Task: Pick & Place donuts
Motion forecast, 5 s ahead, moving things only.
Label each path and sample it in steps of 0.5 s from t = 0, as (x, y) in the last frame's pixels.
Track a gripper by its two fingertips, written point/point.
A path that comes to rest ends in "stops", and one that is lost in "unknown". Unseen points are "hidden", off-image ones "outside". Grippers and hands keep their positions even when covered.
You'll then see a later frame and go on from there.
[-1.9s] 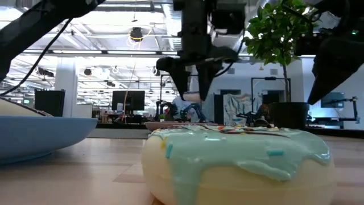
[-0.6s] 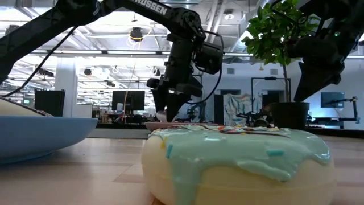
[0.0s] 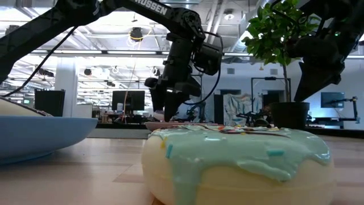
robot's left gripper: (154, 116)/(163, 120) (152, 115)/(161, 119) (151, 113)/(160, 119) (157, 116)/(167, 121) (156, 115)/(171, 121) (186, 94)/(208, 92) (212, 75)/(247, 65) (208, 55)/(261, 34) (203, 46)/(266, 13) (247, 17)/outside (242, 40)/outside
robot's right gripper: (296, 102)/(296, 102) (297, 102)/(297, 102) (297, 102)/(297, 102) (297, 102)/(297, 102) (297, 102)/(297, 102) (297, 103)/(297, 103) (303, 105)/(303, 105) (309, 107)/(309, 107) (328, 93)/(328, 93) outside outside

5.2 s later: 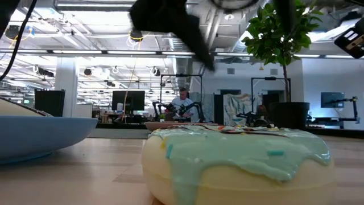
donut with mint green icing: (239, 169) (239, 169) (239, 169) (239, 169) (225, 167) (225, 167) (225, 167) (222, 167) stops
robot's left gripper: (221, 69)/(295, 32) (181, 114)/(250, 93) (184, 145)/(248, 143) (166, 164)/(226, 179) (170, 165)/(221, 173) (188, 88)/(232, 76) (185, 98)/(232, 88) (174, 134)/(225, 138) (161, 136)/(202, 140) (170, 145)/(211, 157) (167, 154)/(208, 170)
robot's right gripper: outside outside outside outside outside outside outside outside (361, 47)/(361, 47) (358, 47)/(358, 47) (358, 47)/(358, 47)

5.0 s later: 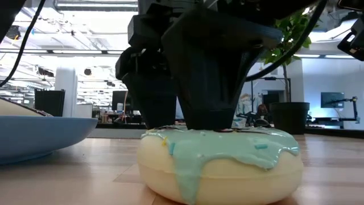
donut with mint green icing: (220, 166) (216, 165) (156, 165) (156, 165) (156, 165) (155, 165) (153, 166) (150, 166) (143, 166) (121, 166) (120, 79)
robot's left gripper: (167, 154)/(208, 170) (176, 157)/(207, 167) (127, 127)/(154, 127) (153, 115)/(184, 111) (145, 115)/(174, 110) (136, 135)/(150, 142) (139, 151)/(150, 168) (133, 161)/(144, 182) (130, 164)/(139, 179) (116, 168)/(122, 179) (125, 125)/(138, 123)

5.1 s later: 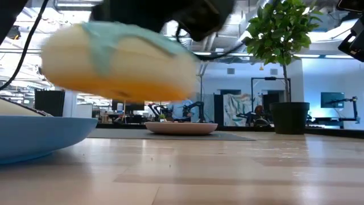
donut with mint green icing: (119, 62) (45, 33) (45, 6) (11, 34) (2, 75) (7, 83) (7, 98) (5, 109) stops
robot's left gripper: (103, 103)/(112, 99) (32, 72)/(23, 67) (62, 26)/(51, 10) outside outside outside outside outside (72, 11)/outside outside (286, 21)/(286, 21)
robot's right gripper: (357, 49)/(357, 49) (355, 50)/(355, 50) (342, 49)/(342, 49) (329, 48)/(329, 48) (315, 52)/(315, 52) (315, 52)/(315, 52) (317, 52)/(317, 52) (320, 53)/(320, 53) (320, 53)/(320, 53) (321, 54)/(321, 54) outside

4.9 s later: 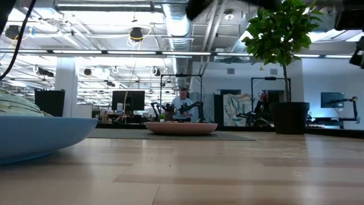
donut with blue icing: hidden hidden hidden hidden hidden hidden (163, 5) (84, 43) (60, 83) (56, 93) (55, 94)
robot's left gripper: (281, 5)/(281, 5) (238, 42)/(238, 42) (147, 7)/(147, 7) (140, 3)/(140, 3) (140, 3)/(140, 3) (135, 2)/(135, 2) outside outside outside stops
robot's right gripper: outside outside outside outside outside outside (238, 33)/(241, 43) (78, 37)/(88, 49) (76, 101)/(88, 107) (67, 92)/(96, 111) (113, 58)/(130, 75)

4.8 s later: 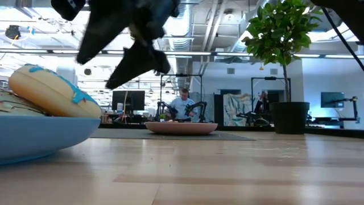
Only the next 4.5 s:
robot's left gripper: outside (97, 4)/(97, 4) (139, 46)/(139, 46) (115, 36)/(115, 36) (95, 39)/(95, 39) (87, 42)/(87, 42) (90, 47)/(90, 47) stops
robot's right gripper: (81, 66)/(108, 89) (162, 64)/(164, 67) (240, 53)/(240, 54) (265, 80)/(265, 80) (255, 71)/(255, 71) (253, 66)/(253, 66) (258, 77)/(258, 77) (280, 65)/(280, 65) (291, 56)/(291, 56) (288, 62)/(288, 62)

